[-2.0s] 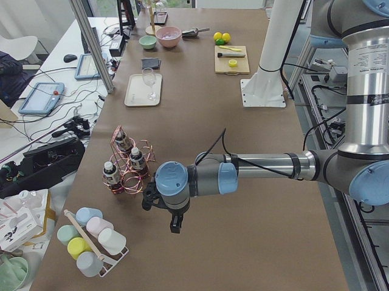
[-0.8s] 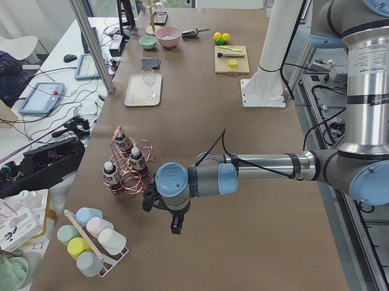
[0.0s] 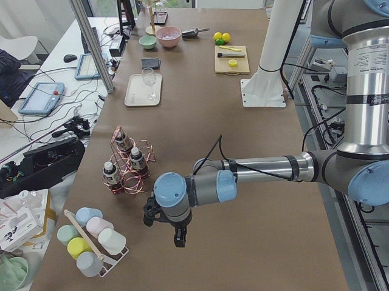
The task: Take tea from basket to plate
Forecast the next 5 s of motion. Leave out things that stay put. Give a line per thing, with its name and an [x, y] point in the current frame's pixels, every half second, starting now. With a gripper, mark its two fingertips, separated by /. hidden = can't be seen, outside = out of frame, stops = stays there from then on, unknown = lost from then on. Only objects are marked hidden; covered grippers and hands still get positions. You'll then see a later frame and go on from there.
robot's left gripper: [183, 241]/[186, 216] [172, 221]/[171, 198] [152, 193]/[144, 173] [148, 176]/[133, 159] [127, 163]/[110, 150] [117, 146]/[98, 137] [114, 141]/[95, 135] [119, 139]/[100, 135] [126, 140]/[109, 136] [127, 141]/[113, 137] [125, 141]/[112, 138]

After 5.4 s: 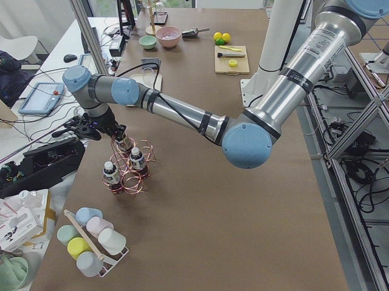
copper wire basket: [129, 164] [135, 150] [141, 137] [148, 124] [161, 116] [174, 107] [186, 99] [186, 95] [185, 92] [185, 89] [190, 83]
tea bottle: [125, 145] [130, 131] [136, 117] [142, 104] [156, 96] [170, 88] [183, 81] [183, 78] [184, 76] [184, 74] [186, 67]
tea bottle: [112, 178] [119, 164] [126, 150] [132, 136] [146, 126] [159, 116] [172, 107] [172, 101] [172, 96] [173, 91] [180, 88]
tea bottle: [139, 163] [145, 149] [152, 136] [158, 122] [171, 114] [183, 105] [194, 97] [194, 93] [194, 90] [194, 86] [199, 81]
robot's left gripper: [120, 140]/[115, 139] [116, 135]/[111, 134] [121, 113]/[116, 112] [142, 88]/[137, 87] [164, 73]/[159, 72] [174, 68]/[170, 66] [178, 69]/[174, 66] [182, 66]/[178, 64] [185, 59]/[181, 57] [190, 52]/[186, 50] [192, 47]/[188, 45]

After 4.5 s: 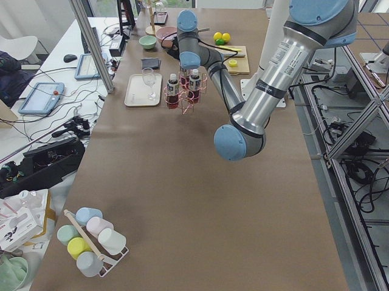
copper wire basket: [185, 89] [190, 84] [196, 78] [200, 76] [202, 80] [205, 85] [203, 85] stops
tea bottle: [184, 74] [186, 68] [188, 61] [190, 58] [192, 63] [194, 68] [192, 70] stops
tea bottle: [173, 92] [180, 88] [187, 84] [193, 82] [196, 86] [198, 90] [197, 90] stops
tea bottle: [194, 87] [199, 81] [204, 75] [208, 72] [210, 76] [212, 80] [210, 80] stops
robot's left gripper: [189, 53]/[186, 51] [192, 47]/[188, 46] [196, 44]/[192, 43] [198, 44]/[194, 44] [201, 48]/[198, 48] [204, 50]/[200, 50] stops
robot's right gripper: [188, 1]/outside [190, 1]/outside [190, 1]/outside [190, 1]/outside [192, 1]/outside [192, 2]/outside [192, 2]/outside [191, 2]/outside [189, 4]/outside [185, 10]/[185, 4] [185, 23]/[187, 17]

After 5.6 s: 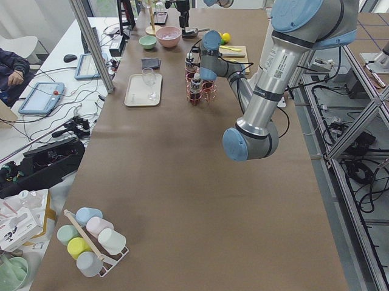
tea bottle: [190, 70] [190, 70] [190, 70] [190, 70] [190, 70] [190, 70] [191, 68] [193, 61] [194, 55] [188, 53] [176, 53]
robot's right gripper: [185, 34]/[188, 28] [184, 49]/[188, 41] [186, 56]/[189, 48] [190, 60]/[192, 52] [189, 60]/[191, 53] [190, 60]/[191, 54] [190, 59]/[191, 55] [194, 52]/[194, 49] [197, 45]/[197, 41] [190, 37]/[191, 34] [176, 40]/[176, 37]

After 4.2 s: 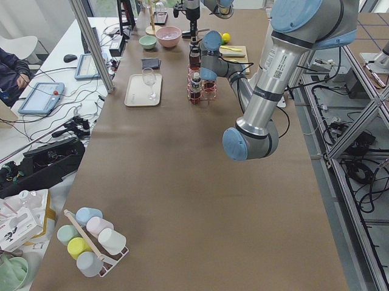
copper wire basket: [202, 84] [201, 84] [200, 80] [198, 76] [197, 76] [197, 78] [193, 87] [185, 99] [172, 110] [159, 120] [149, 133]
tea bottle: [194, 53] [184, 52] [169, 56] [158, 62] [153, 65] [149, 67] [147, 68] [145, 68] hidden hidden hidden
tea bottle: [196, 89] [195, 89] [194, 86] [193, 83] [191, 82] [190, 83] [183, 90] [173, 101] [160, 112] [146, 124] [137, 139]
tea bottle: [208, 79] [208, 79] [207, 76] [205, 72] [205, 72] [208, 74] [204, 82] [197, 95] [184, 103] [172, 112] [162, 126]
robot's left gripper: [204, 52]/[200, 52] [204, 52]/[200, 52] [203, 50]/[199, 50] [201, 45]/[197, 45] [199, 43]/[195, 42] [200, 46]/[196, 44] [193, 54]/[190, 52] [182, 66]/[178, 63] [166, 75]/[162, 73] [151, 91]/[146, 89] [136, 109]/[131, 107]
robot's right gripper: [194, 41]/[194, 38] [186, 36]/[186, 33] [168, 44]/[169, 41] [156, 50]/[157, 47] [152, 54]/[153, 51] [150, 55]/[150, 52] [145, 56]/[146, 54] [144, 57]/[144, 54] [144, 57]/[144, 54] [144, 58]/[144, 51] [149, 52]/[149, 45]

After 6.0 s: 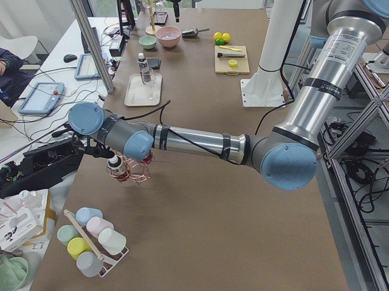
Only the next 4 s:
copper wire basket: [131, 158] [129, 161] [128, 164] [126, 166] [130, 168] stops
tea bottle: [118, 167] [116, 171] [115, 175] [114, 178] [117, 181] stops
tea bottle: [144, 152] [143, 155] [142, 159] [140, 162] [143, 165] stops
robot's left gripper: [120, 132]/[115, 131] [116, 138]/[111, 137] [117, 142]/[111, 141] [118, 143]/[113, 142] [119, 145]/[114, 144] [120, 145]/[114, 144] [120, 145]/[114, 144] [125, 146]/[104, 141] [130, 156]/[110, 148]
robot's right gripper: [180, 19]/[179, 13] [191, 8]/[190, 4] [195, 3]/outside stops

